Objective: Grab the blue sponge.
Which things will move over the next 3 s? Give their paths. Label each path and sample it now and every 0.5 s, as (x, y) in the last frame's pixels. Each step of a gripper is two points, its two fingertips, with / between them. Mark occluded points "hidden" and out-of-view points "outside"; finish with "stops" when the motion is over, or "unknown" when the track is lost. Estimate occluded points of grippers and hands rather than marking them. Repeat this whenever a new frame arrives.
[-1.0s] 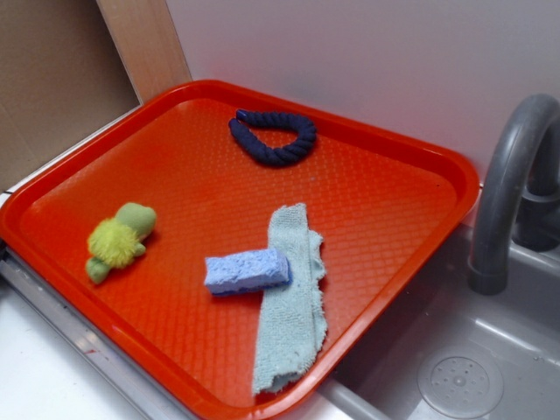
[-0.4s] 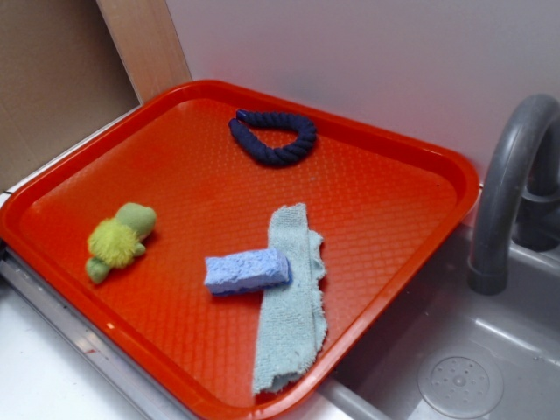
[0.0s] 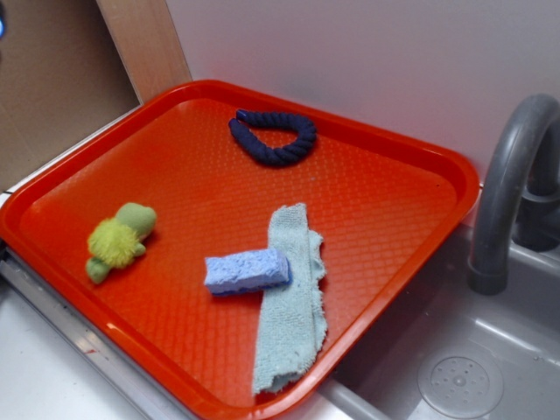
blue sponge: (248, 271) (248, 271) (248, 271) (248, 271) (250, 275) (205, 182) (107, 52)
light teal cloth: (291, 299) (291, 299) (291, 299) (291, 299) (293, 303) (263, 302) (257, 302)
robot's right gripper: (5, 37)/(2, 72) (115, 130)/(94, 183) (208, 212)/(194, 268) (242, 248)/(233, 307) (245, 271)/(239, 315) (211, 193)/(216, 229) (96, 63)/(118, 79)

